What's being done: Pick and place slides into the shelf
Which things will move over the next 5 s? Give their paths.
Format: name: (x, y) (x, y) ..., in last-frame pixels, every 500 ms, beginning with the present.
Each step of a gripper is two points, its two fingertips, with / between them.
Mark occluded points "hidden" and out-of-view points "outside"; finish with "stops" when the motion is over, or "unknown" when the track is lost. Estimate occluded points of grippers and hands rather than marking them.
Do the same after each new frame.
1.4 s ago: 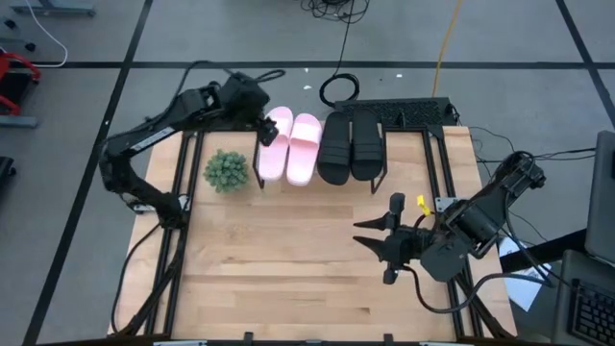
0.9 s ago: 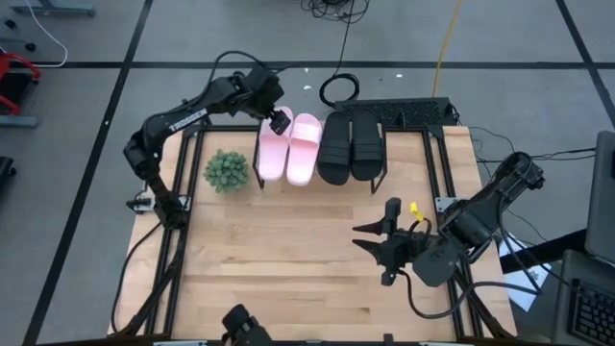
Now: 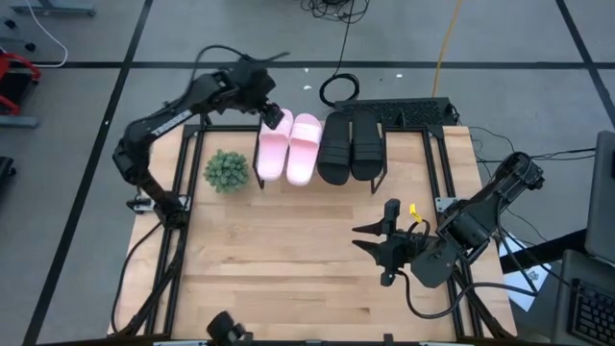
robot's left gripper: (267, 101)/(278, 112) (231, 113)/(238, 130) (206, 143)/(211, 160) (204, 162)/(207, 177) (216, 168)/(219, 184) (211, 163)/(216, 178) (216, 169)/(220, 183) (218, 175)/(221, 189) (222, 178)/(226, 192) (233, 185)/(232, 201) (235, 188)/(236, 203)
robot's right gripper: (352, 240)/(353, 230) (366, 225)/(368, 214) (400, 214)/(401, 202) (402, 211)/(403, 201) (398, 205)/(399, 196) (395, 189)/(396, 179) (384, 182)/(385, 173) (398, 188)/(398, 180) (387, 195)/(387, 187) (398, 196)/(398, 188) (393, 200)/(393, 192)

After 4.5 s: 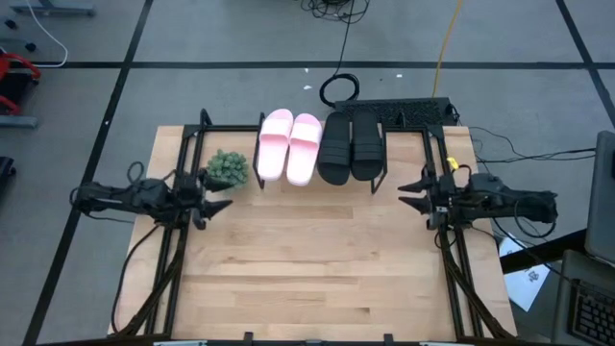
robot's right gripper: (398, 196)/(398, 188) (393, 200)/(393, 192) (387, 204)/(387, 196) (386, 217)/(385, 209) stops

